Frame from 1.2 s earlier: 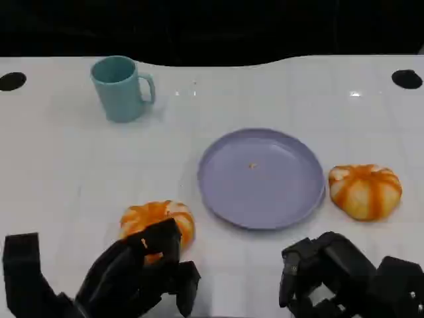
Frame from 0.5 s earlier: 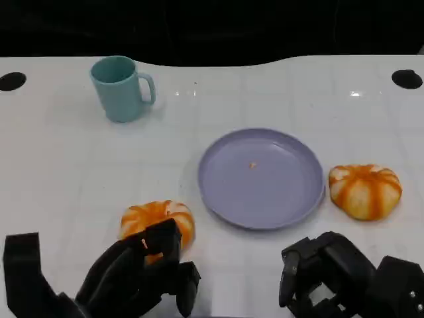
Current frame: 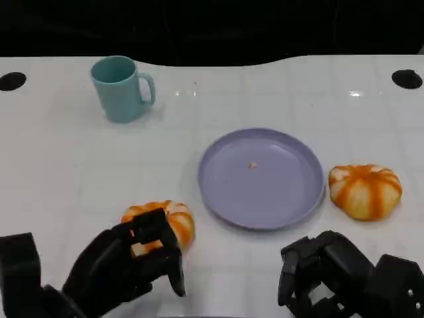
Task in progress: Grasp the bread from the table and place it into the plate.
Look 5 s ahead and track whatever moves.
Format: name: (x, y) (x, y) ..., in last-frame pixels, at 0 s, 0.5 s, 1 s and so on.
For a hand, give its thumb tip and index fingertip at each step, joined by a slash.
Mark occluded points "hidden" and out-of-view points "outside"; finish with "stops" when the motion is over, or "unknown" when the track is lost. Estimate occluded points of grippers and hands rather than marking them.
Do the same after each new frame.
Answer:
orange striped bread roll: (157, 233) (157, 233) (157, 233) (157, 233) (159, 232) (162, 231) (165, 229) (168, 214) (183, 196) (213, 185) (244, 173)
left robot hand: (182, 295)/(176, 251) (166, 286)/(179, 222) (151, 277)/(182, 193) (147, 276)/(184, 190) (148, 268)/(185, 196) (151, 258)/(185, 205) (156, 254)/(180, 214) (156, 239)/(183, 198) (170, 221)/(199, 179) (201, 209)/(229, 167) (232, 197)/(260, 155)
right robot hand: (281, 304)/(297, 291) (280, 305)/(296, 292) (278, 306)/(295, 293) (277, 306)/(294, 293) (277, 306)/(293, 293) (276, 307)/(293, 293) (276, 307)/(292, 294) (276, 308)/(293, 295) (276, 309)/(292, 296) (275, 311)/(291, 297) (273, 313)/(290, 299)

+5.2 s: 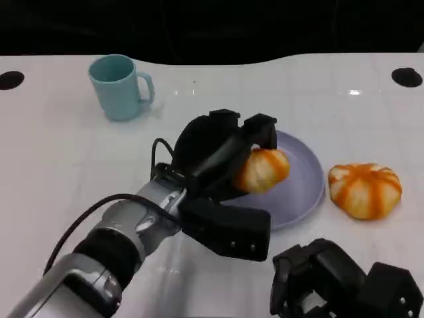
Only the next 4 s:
orange striped bread roll: (256, 169) (240, 176) (235, 183) stops
left robot hand: (244, 192)/(272, 150) (244, 194)/(276, 129) (243, 200)/(275, 125) (240, 206)/(264, 133) (216, 218)/(227, 180) (194, 254)/(187, 226) (187, 296)/(174, 254) (189, 307)/(175, 261) (190, 309)/(176, 262)

